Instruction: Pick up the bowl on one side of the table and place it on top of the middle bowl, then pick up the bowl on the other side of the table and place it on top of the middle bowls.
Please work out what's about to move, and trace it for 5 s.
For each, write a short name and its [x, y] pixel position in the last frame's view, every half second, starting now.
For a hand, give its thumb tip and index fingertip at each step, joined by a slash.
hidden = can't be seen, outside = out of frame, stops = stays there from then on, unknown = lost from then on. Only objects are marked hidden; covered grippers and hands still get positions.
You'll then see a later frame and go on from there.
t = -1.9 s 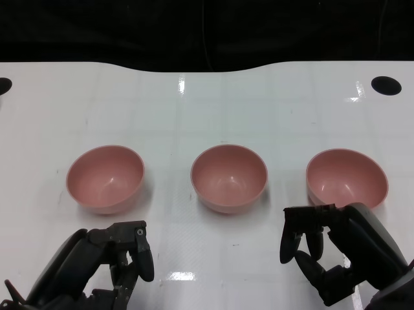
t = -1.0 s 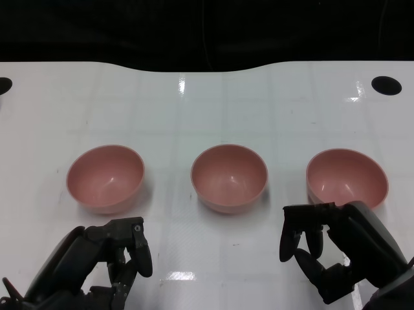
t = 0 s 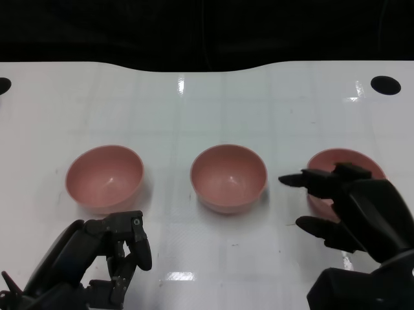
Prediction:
pink bowl: [347, 181] [347, 181] [347, 181] [344, 179] [341, 176] [329, 163] [301, 134] [269, 115] [239, 140] [228, 162] [223, 167]
hand on the left: [132, 254]/[146, 269] [132, 253]/[146, 268] [132, 253]/[146, 267] [132, 250]/[146, 264] [132, 248]/[147, 261] [133, 247]/[148, 260] [136, 248]/[150, 262] [138, 250]/[152, 264] [139, 251]/[154, 264] stops
hand on the right: [297, 221]/[279, 179] [308, 223]/[293, 168] [318, 225]/[306, 158] [319, 221]/[309, 168] [320, 217]/[311, 178] [311, 204]/[306, 174] [287, 177]/[288, 148] [262, 160]/[266, 130] [242, 185]/[239, 154] [235, 201]/[222, 173] [232, 203]/[213, 172]

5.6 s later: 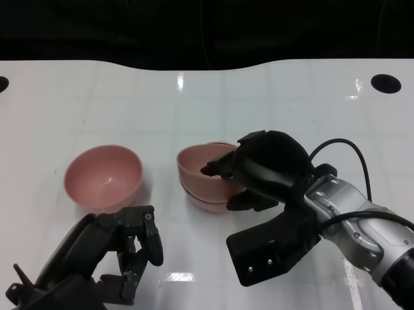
hand on the left: [144, 249]/[158, 264] [144, 249]/[158, 263] [142, 248]/[157, 262] [142, 247]/[157, 262] [142, 246]/[156, 260] [137, 244]/[151, 258] [131, 241]/[146, 256] [131, 239]/[143, 241] [141, 242]/[145, 186] [131, 231]/[131, 157] [126, 227]/[128, 164]
hand on the right: [228, 205]/[202, 170] [228, 205]/[204, 172] [236, 209]/[208, 161] [243, 212]/[220, 142] [256, 221]/[234, 144] [269, 226]/[249, 177] [282, 228]/[263, 216] [292, 233]/[276, 243] [293, 238]/[280, 249] [293, 241]/[280, 252] [293, 241]/[280, 253]

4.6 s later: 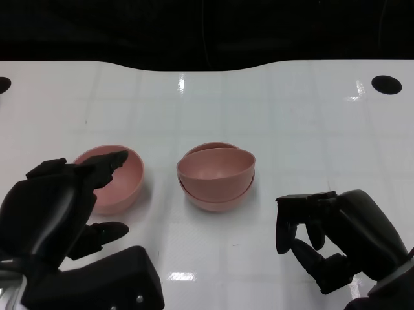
pink bowl: [105, 180] [105, 183] [104, 186] [103, 189] [107, 169] [125, 140] [155, 117] [186, 106] [194, 137] [201, 141] [210, 153]
hand on the left: [127, 229]/[127, 152] [125, 226]/[128, 167] [123, 223]/[129, 183] [121, 221]/[130, 198] [130, 204]/[137, 180] [147, 180]/[151, 155] [172, 161]/[167, 135] [195, 151]/[191, 122] [189, 176]/[198, 152] [193, 177]/[205, 154] [197, 182]/[219, 151]

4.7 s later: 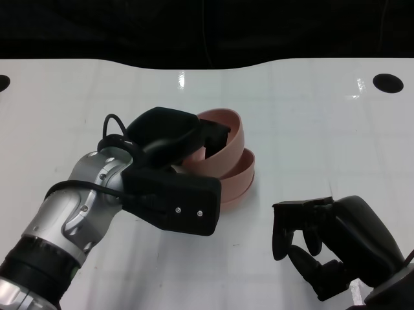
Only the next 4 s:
pink bowl: [208, 144] [212, 159] [215, 168] stops
hand on the left: [197, 179]/[211, 156] [197, 185]/[225, 148] [200, 193]/[235, 138] [202, 201]/[228, 130] [191, 211]/[206, 153] [161, 233]/[182, 215] [133, 253]/[160, 263] [131, 250]/[151, 264] [136, 247]/[155, 260]
hand on the right: [289, 247]/[277, 259] [288, 247]/[276, 259] [288, 247]/[276, 259] [288, 248]/[276, 260] [287, 249]/[275, 261] [287, 252]/[275, 265] [290, 254]/[278, 266] [298, 251]/[285, 262] [299, 249]/[286, 259]

